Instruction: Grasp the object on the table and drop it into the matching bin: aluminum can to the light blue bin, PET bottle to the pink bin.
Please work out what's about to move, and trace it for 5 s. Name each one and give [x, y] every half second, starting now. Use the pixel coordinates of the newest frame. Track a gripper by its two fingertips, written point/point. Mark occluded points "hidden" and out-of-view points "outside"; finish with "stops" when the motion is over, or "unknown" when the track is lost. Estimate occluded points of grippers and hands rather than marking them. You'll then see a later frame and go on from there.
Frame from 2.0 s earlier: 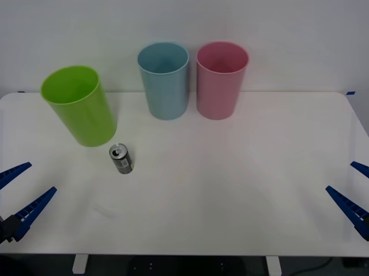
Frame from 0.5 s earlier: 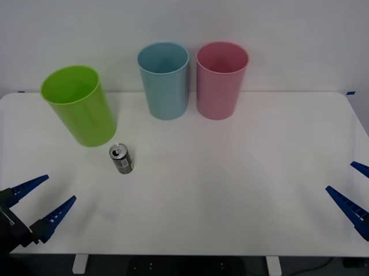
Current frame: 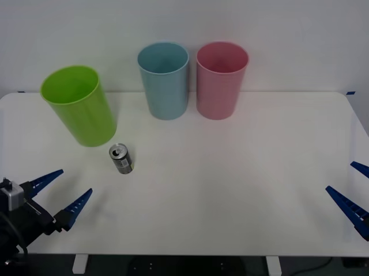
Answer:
black aluminum can: [121, 159] [121, 159] [121, 159] [121, 159] [121, 159] [121, 159] [121, 159] [123, 156] [121, 151] [120, 138] [115, 118]
left gripper: [62, 171]/[92, 189] [75, 168]/[102, 185] [87, 162]/[114, 178] [99, 155]/[125, 170] [111, 148]/[137, 163] [114, 146]/[139, 159] [117, 148]/[135, 157] [118, 147]/[134, 154] [115, 143]/[132, 150] [114, 129]/[132, 136] [110, 109]/[127, 115]

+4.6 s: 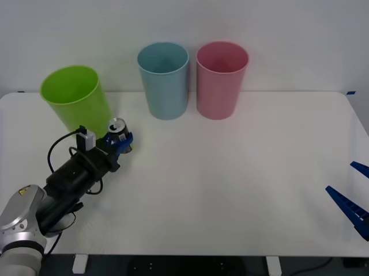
black aluminum can: [120, 136] [114, 113] [109, 91] [117, 69] [127, 47] [138, 25] [146, 22] [155, 19] hidden hidden hidden
left gripper: [114, 126]/[131, 133] [109, 105]/[126, 110] [103, 83]/[121, 88] [112, 62]/[130, 66] [122, 40]/[140, 44] [132, 19]/[150, 22] [141, 16]/[159, 19] [149, 15]/[167, 17] [150, 15]/[173, 17] [146, 16]/[176, 18] [137, 21]/[170, 24]

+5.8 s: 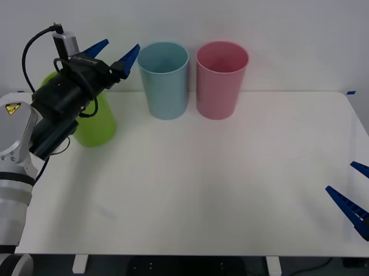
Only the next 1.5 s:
left gripper: [107, 40]/[138, 45] [83, 64]/[115, 76] [56, 95]/[89, 115] [34, 127]/[66, 150]

